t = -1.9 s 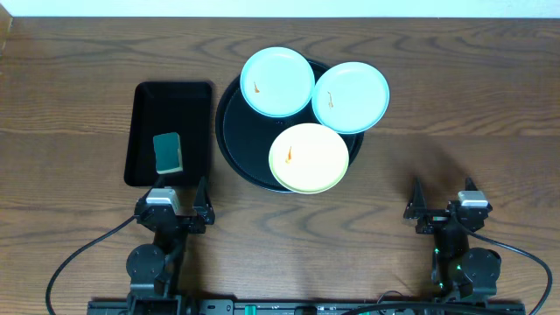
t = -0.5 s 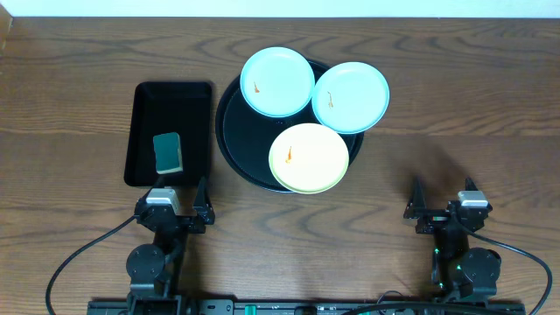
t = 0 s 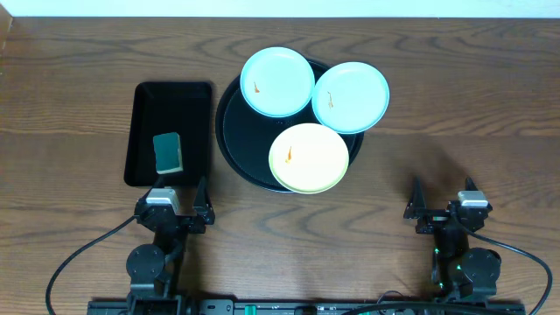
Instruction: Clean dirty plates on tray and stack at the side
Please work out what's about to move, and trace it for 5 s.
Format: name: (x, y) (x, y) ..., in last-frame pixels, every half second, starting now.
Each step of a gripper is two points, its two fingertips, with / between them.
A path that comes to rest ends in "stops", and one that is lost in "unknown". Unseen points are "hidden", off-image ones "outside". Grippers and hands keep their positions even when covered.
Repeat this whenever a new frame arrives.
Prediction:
robot's left gripper: (164, 176)/(204, 179) (160, 177)/(202, 180) (126, 149)/(180, 157) (157, 113)/(196, 117) (132, 140)/(173, 133) (143, 147)/(176, 139) (152, 154)/(185, 149) (154, 148)/(185, 143) (158, 150)/(186, 146) (163, 152)/(186, 147) (168, 153)/(182, 150)

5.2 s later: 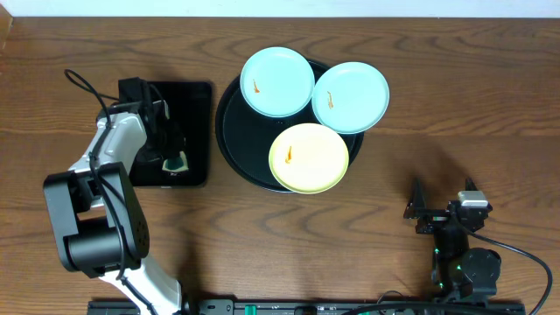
green and yellow sponge: (173, 153) (164, 129) (161, 118) (156, 106) (157, 115) (170, 117) (176, 119) (183, 123) (183, 126) stops
robot's left gripper: (173, 149)/(175, 148) (163, 114)/(165, 113) (155, 113)/(157, 112) (150, 102)/(152, 102) (150, 110)/(153, 109) (164, 111)/(167, 110) (175, 112)/(177, 112) (182, 119)/(184, 119) (180, 122)/(182, 122) stops
robot's right gripper: (415, 178)/(463, 179) (415, 178)/(463, 179) (415, 178)/(463, 179) (411, 181)/(457, 180) (406, 154)/(452, 158) (390, 125)/(413, 119) (386, 117)/(409, 109) (386, 109)/(405, 102) (383, 107)/(398, 103) (376, 116)/(406, 111) (381, 103)/(400, 100)

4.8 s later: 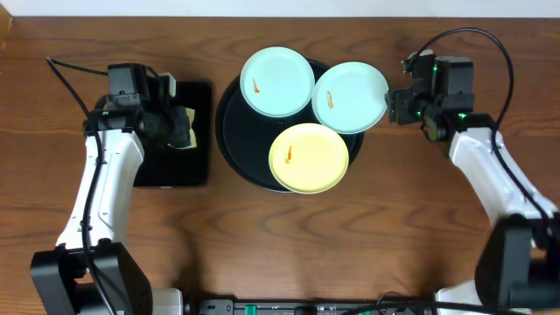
robot's right gripper: (386, 96)/(412, 92) (376, 103)/(390, 100) (382, 104)/(382, 104) (382, 97)/(398, 93) (375, 101)/(391, 96) (380, 102)/(381, 102) (375, 104)/(391, 99) (401, 97)/(421, 96) (387, 101)/(402, 97) (376, 108)/(386, 103) (369, 110)/(380, 105)

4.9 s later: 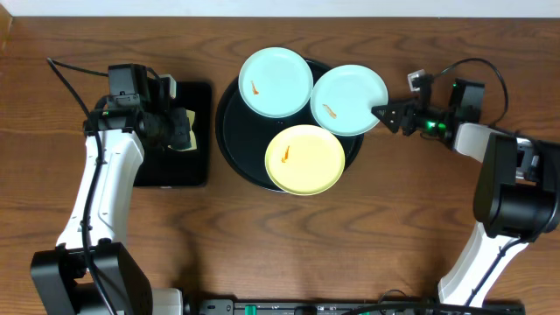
robot's right gripper: (372, 109)/(382, 104) (370, 106)/(378, 102) (372, 102)/(377, 101) (379, 102)/(382, 102) (367, 102)/(381, 98) (375, 103)/(399, 100) (378, 101)/(397, 99) (374, 102)/(390, 100) (324, 163)/(347, 161) (322, 170)/(341, 170) (325, 163)/(347, 166)

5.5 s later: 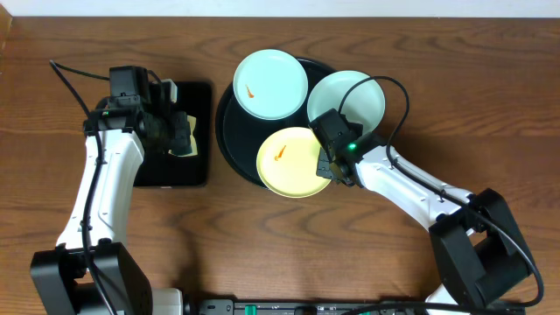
green and yellow sponge: (183, 136) (183, 136) (183, 136) (185, 136) (185, 136) (189, 135) (241, 130) (271, 137) (276, 141) (282, 145) (288, 152)
yellow plate: (297, 163) (295, 164) (296, 144) (300, 133) (302, 143) (302, 148) (302, 151) (298, 160) (296, 158) (299, 154) (304, 152)
robot's left gripper: (181, 131)/(185, 130) (181, 131)/(185, 130) (181, 131)/(185, 130) (183, 130)/(186, 130) (184, 132)/(186, 132) (184, 131)/(186, 131) (242, 120)/(244, 120) (271, 129)/(273, 129) (274, 138)/(276, 138) (283, 140)/(284, 141) (292, 151)/(294, 152)
robot's right gripper: (333, 166)/(340, 168) (333, 171)/(333, 171) (334, 138)/(334, 138) (331, 116)/(331, 116) (335, 129)/(335, 129) (335, 132)/(335, 132) (336, 135)/(336, 135) (333, 148)/(333, 148) (332, 144)/(332, 144) (340, 141)/(340, 141) (343, 141)/(343, 141)

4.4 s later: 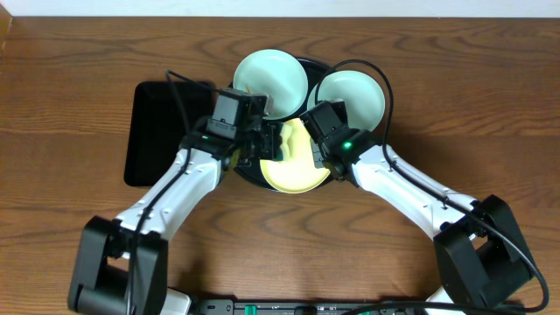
green and yellow sponge: (281, 143) (286, 150) (289, 155) (289, 156) (288, 154) (287, 151) (286, 147) (286, 141) (286, 138) (275, 134) (237, 130)
robot's left gripper: (279, 138)/(281, 138) (293, 149)/(295, 149) (290, 152)/(292, 153) (289, 151)/(290, 152) (288, 152)/(290, 153) (288, 147)/(290, 147) (289, 142)/(291, 143) (291, 134)/(293, 135) (291, 129)/(292, 129) (289, 122)/(291, 122) (280, 90)/(282, 91)

